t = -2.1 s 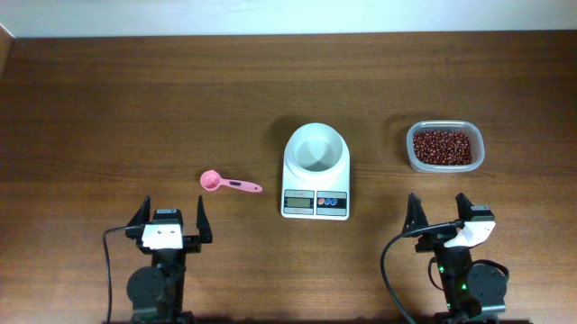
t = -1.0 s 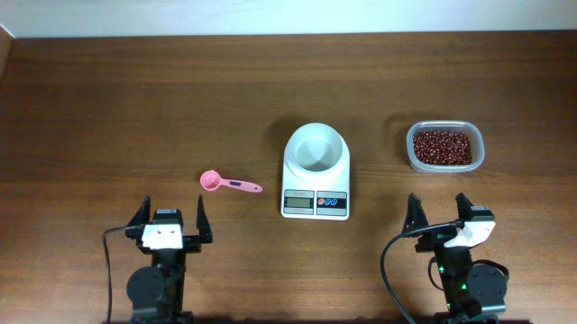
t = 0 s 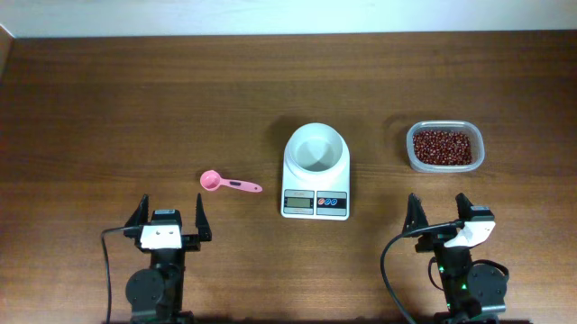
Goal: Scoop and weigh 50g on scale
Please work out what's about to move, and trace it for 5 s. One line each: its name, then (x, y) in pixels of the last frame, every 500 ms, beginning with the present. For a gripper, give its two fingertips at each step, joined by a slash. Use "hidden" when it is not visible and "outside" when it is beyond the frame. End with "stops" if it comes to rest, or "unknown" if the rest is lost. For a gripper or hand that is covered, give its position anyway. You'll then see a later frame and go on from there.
robot's left gripper: (148, 196)/(198, 195) (145, 194)/(197, 193) (138, 191)/(192, 190) (131, 193)/(188, 192) (134, 179)/(189, 179) (161, 167)/(209, 169) (193, 170)/(234, 176) (180, 180)/(221, 171) (158, 198)/(202, 181) (152, 193)/(197, 175) (150, 189)/(195, 170)

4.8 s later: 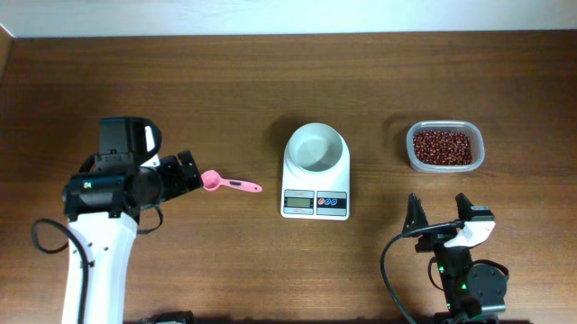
robot's left gripper: (151, 192)/(196, 173) (149, 188)/(194, 169) (149, 182)/(194, 162) (149, 184)/(195, 165) (150, 196)/(195, 173) (151, 197)/(194, 172) (151, 197)/(194, 172) (151, 197)/(194, 172) (183, 191)/(205, 174) (207, 187)/(213, 181) (212, 182)/(212, 182)

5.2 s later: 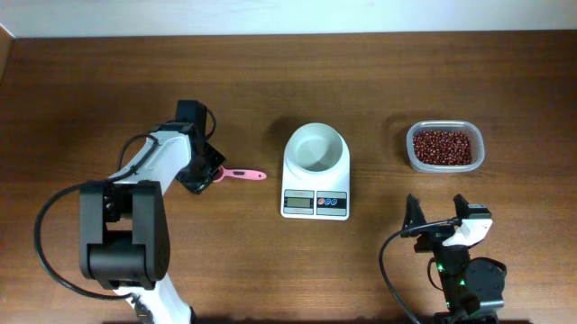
pink measuring scoop: (232, 173) (225, 174) (218, 172) (215, 160) (215, 156) (214, 155) (214, 154) (211, 143) (208, 134) (208, 136) (215, 131)
robot's left gripper: (212, 182)/(212, 182) (211, 190)/(211, 190) (191, 177)/(191, 177) (188, 169)/(188, 169) (188, 162)/(188, 162) (188, 159)/(188, 159) (187, 159)/(187, 159) (185, 150)/(185, 150) (182, 137)/(182, 137) stops

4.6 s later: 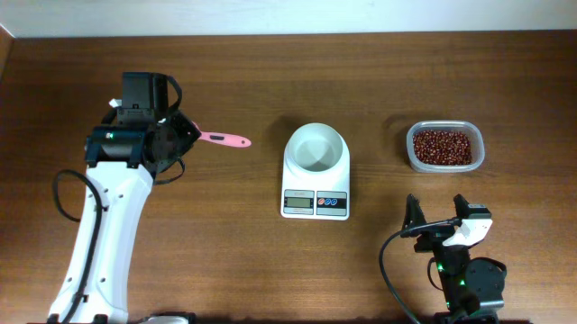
pink measuring scoop: (208, 136) (217, 130) (230, 131) (249, 140) (266, 147) (276, 157) (274, 166) stops
robot's left gripper: (182, 139)/(182, 139) (179, 128)/(179, 128) (200, 132)/(200, 132) (224, 137)/(224, 137) (248, 143)/(248, 143) (252, 151)/(252, 151) (251, 158)/(251, 158) (244, 173)/(244, 173) stops
robot's right gripper: (411, 196)/(455, 196) (411, 196)/(455, 196) (411, 196)/(455, 196) (411, 196)/(455, 196) (411, 196)/(455, 196) (411, 196)/(455, 196) (411, 196)/(455, 196) (411, 196)/(456, 196) (412, 193)/(445, 199) (397, 199)/(410, 204) (391, 195)/(411, 206)

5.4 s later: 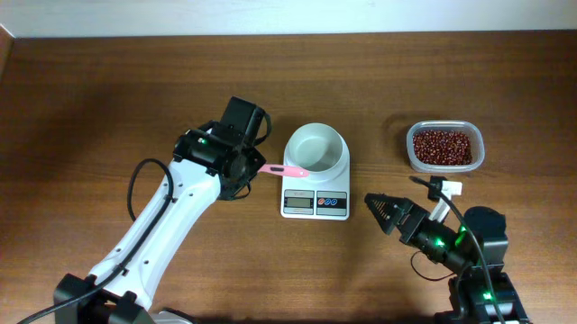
pink measuring scoop: (270, 168) (269, 169) (266, 174) (268, 176) (271, 180) (276, 183) (287, 188) (305, 197) (312, 202) (318, 204) (318, 204)
robot's left gripper: (243, 173)/(243, 173) (242, 176)/(242, 176) (240, 182)/(240, 182) (242, 185)/(242, 185) (246, 189)/(246, 189) (251, 192)/(251, 192) (262, 198)/(262, 198) (282, 202)/(282, 202) (297, 206)/(297, 206) stops
robot's right gripper: (368, 197)/(385, 205) (367, 198)/(384, 206) (366, 199)/(382, 207) (364, 202)/(377, 211) (365, 201)/(376, 212) (365, 201)/(376, 213) (361, 199)/(373, 214) (331, 200)/(343, 206) (321, 207)/(326, 210) stops

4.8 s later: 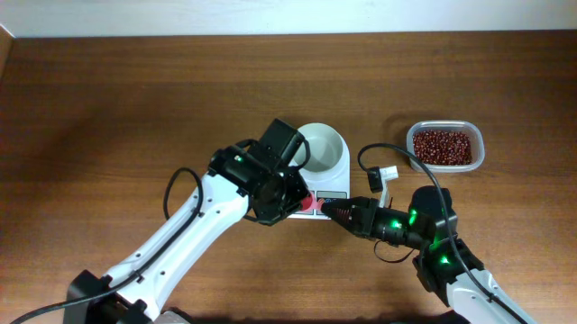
pink measuring scoop: (318, 204) (318, 204) (318, 204) (322, 201) (336, 186) (348, 175) (377, 168) (397, 167) (399, 185) (401, 200) (417, 189)
robot's left gripper: (298, 208)/(298, 208) (295, 209)/(305, 203) (280, 211)/(311, 192) (247, 195)/(282, 166) (227, 183)/(265, 153) stops
robot's right gripper: (323, 207)/(324, 208) (323, 208)/(324, 208) (325, 204)/(325, 205) (324, 207)/(324, 207) (345, 185)/(345, 185) (363, 175)/(363, 175) (376, 179)/(376, 179) (412, 168)/(412, 168) (407, 191)/(407, 191) (406, 206)/(406, 206) (444, 183)/(444, 183)

